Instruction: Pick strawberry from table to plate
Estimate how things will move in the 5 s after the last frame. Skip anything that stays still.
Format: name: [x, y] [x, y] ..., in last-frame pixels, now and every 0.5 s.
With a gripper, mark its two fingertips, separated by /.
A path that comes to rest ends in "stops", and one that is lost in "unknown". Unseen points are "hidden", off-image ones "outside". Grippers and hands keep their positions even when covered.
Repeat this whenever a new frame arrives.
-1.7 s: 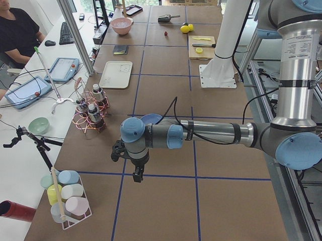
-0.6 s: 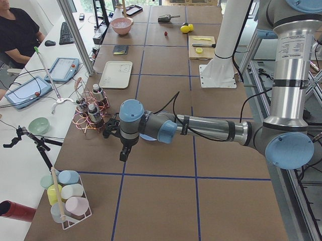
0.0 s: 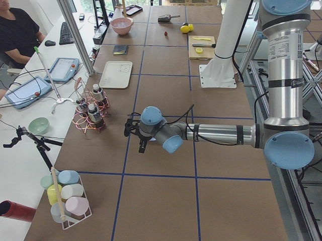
blue plate: [152, 127] [152, 127] [152, 127] [152, 124] [151, 107] [150, 89] [150, 73] [155, 73] [160, 73] [163, 73] [163, 73]
robot's left gripper: [141, 149]/[144, 135] [150, 146]/[151, 133] [152, 145]/[153, 135] [153, 141]/[153, 140] [152, 129]/[152, 128] [143, 96]/[143, 96] [155, 81]/[155, 81] [165, 80]/[165, 79] [166, 80]/[164, 74] [158, 76]/[155, 66] [156, 76]/[153, 66]
robot's right gripper: [151, 5]/[151, 2] [150, 10]/[151, 7] [151, 11]/[151, 8] [151, 11]/[151, 8] [152, 12]/[153, 9] [156, 18]/[156, 14] [159, 24]/[159, 20] [161, 26]/[161, 22] [162, 27]/[162, 23] [165, 33]/[164, 28] [166, 34]/[166, 29]

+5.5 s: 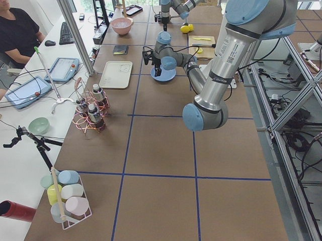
red strawberry: hidden hidden hidden hidden hidden hidden hidden [161, 63] [162, 67] [162, 72] [163, 72]
robot's left gripper: [156, 76]/[153, 66] [156, 76]/[153, 66] [156, 76]/[153, 65] [156, 76]/[153, 65] [155, 75]/[152, 65] [146, 79]/[145, 68] [142, 93]/[144, 83] [135, 111]/[141, 102] [132, 119]/[139, 110] [132, 121]/[139, 111] [131, 123]/[138, 113]
robot's right gripper: [165, 36]/[164, 31] [164, 36]/[164, 32] [165, 35]/[165, 32] [165, 35]/[165, 32] [164, 34]/[164, 32] [157, 36]/[157, 35] [156, 48]/[156, 47] [160, 65]/[160, 63] [161, 72]/[161, 70] [161, 73]/[161, 71] [162, 75]/[162, 70]

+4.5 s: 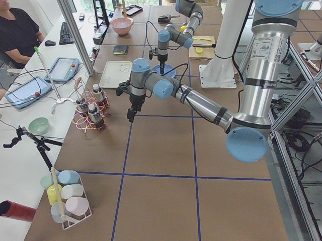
robot's left gripper: [131, 121]/[139, 112] [130, 123]/[138, 113] [129, 124]/[136, 114] [127, 137]/[135, 125] [127, 150]/[137, 137] [135, 159]/[143, 144] [142, 178]/[148, 160] [144, 182]/[149, 164] [143, 182]/[149, 164] [142, 181]/[148, 163] [140, 179]/[146, 161]
robot's right gripper: [161, 73]/[161, 71] [162, 75]/[162, 70] [159, 69]/[159, 63] [155, 47]/[156, 41] [152, 26]/[151, 21] [158, 9]/[155, 5] [163, 3]/outside [163, 1]/outside [163, 1]/outside stops

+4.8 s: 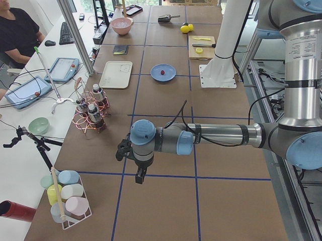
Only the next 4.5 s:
robot's left gripper: [141, 180]/[147, 162] [136, 177]/[142, 160] [131, 177]/[138, 159] [130, 177]/[137, 159] [127, 177]/[134, 159] stops
robot's right gripper: [164, 1]/outside [165, 1]/outside [165, 0]/outside [165, 0]/outside [164, 0]/outside outside outside stops

